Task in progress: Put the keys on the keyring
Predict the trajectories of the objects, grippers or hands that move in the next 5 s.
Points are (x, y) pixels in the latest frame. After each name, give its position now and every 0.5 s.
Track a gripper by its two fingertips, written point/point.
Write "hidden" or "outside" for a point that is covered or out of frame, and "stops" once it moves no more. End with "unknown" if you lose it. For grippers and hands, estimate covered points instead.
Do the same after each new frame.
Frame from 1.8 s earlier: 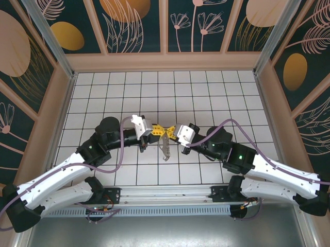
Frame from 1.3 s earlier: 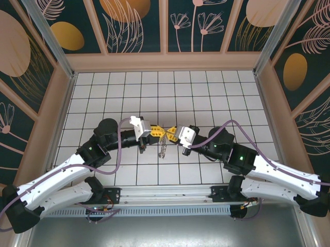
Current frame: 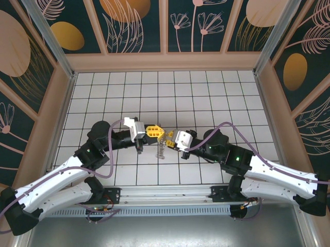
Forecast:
robot's right gripper: (166, 140)/(167, 136) (171, 140)/(172, 136) (166, 141)/(167, 136) (166, 139)/(166, 139) (164, 133)/(164, 133) (163, 134)/(163, 134) (165, 136)/(165, 133) (165, 140)/(166, 135) (161, 142)/(162, 136) (162, 141)/(163, 138) (164, 141)/(165, 137)

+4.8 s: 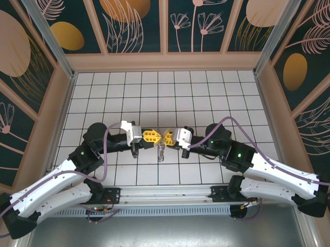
metal keyring plate with rings: (161, 146) (162, 146) (160, 146) (156, 147) (158, 145) (163, 142) (166, 138) (164, 135) (163, 133) (165, 131) (165, 130)
key with yellow tag: (159, 140) (158, 140) (158, 140) (158, 140) (159, 139) (161, 136) (165, 130) (165, 126) (162, 125) stops
robot's left gripper: (161, 137)/(161, 137) (161, 137)/(161, 137) (161, 137)/(161, 137) (161, 138)/(161, 138) (161, 137)/(161, 137) (161, 134)/(161, 134) (161, 129)/(163, 137) (150, 124)/(158, 137) (155, 122)/(160, 130) (160, 120)/(164, 126) (159, 120)/(162, 124)
robot's right gripper: (163, 139)/(163, 139) (166, 142)/(168, 136) (163, 143)/(165, 135) (161, 144)/(163, 136) (163, 138)/(163, 138) (166, 131)/(166, 131) (167, 127)/(167, 126) (165, 123)/(166, 122) (164, 120)/(164, 120) (166, 118)/(166, 118) (166, 118)/(166, 118)

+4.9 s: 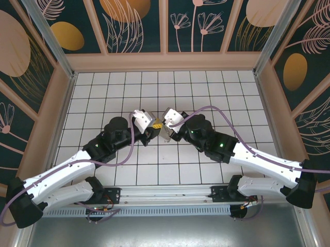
metal keyring plate with rings: (166, 130) (165, 130) (164, 129) (163, 129) (161, 130) (161, 131) (166, 135) (167, 136) (164, 135) (165, 128) (169, 113)
key with yellow tag: (162, 122) (162, 122) (161, 122) (161, 123) (162, 125) (163, 126) (164, 126) (165, 126) (165, 124) (167, 118) (169, 103)
robot's left gripper: (159, 120)/(162, 124) (159, 120)/(163, 125) (162, 120)/(162, 120) (161, 121)/(161, 121) (160, 122)/(160, 122) (161, 125)/(161, 125) (162, 127)/(162, 127) (162, 127)/(162, 127) (163, 127)/(163, 127) (151, 118)/(163, 134) (137, 121)/(153, 133)
robot's right gripper: (166, 118)/(166, 117) (166, 118)/(166, 118) (166, 119)/(166, 119) (167, 122)/(167, 122) (166, 125)/(166, 125) (165, 126)/(165, 126) (165, 125)/(165, 125) (166, 123)/(166, 123) (167, 122)/(167, 122) (172, 110)/(172, 110) (170, 104)/(170, 104)

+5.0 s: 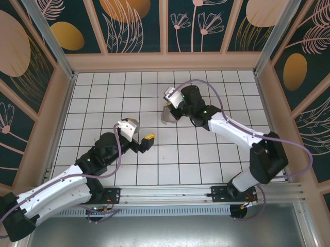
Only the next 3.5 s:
metal keyring plate with rings: (169, 113) (164, 113) (169, 125) (172, 128) stops
key with yellow tag: (169, 103) (173, 109) (181, 127) (188, 134) stops
robot's left gripper: (137, 121)/(153, 133) (136, 121)/(152, 132) (140, 119)/(157, 131) (136, 118)/(153, 125) (100, 113)/(118, 109) (82, 121)/(100, 114) (83, 118)/(101, 112) (84, 115)/(102, 110)
robot's right gripper: (169, 104)/(170, 104) (172, 111)/(172, 111) (183, 129)/(184, 129) (189, 125)/(203, 119) (211, 119)/(229, 117) (223, 115)/(240, 116) (222, 110)/(239, 112) (222, 110)/(240, 112)

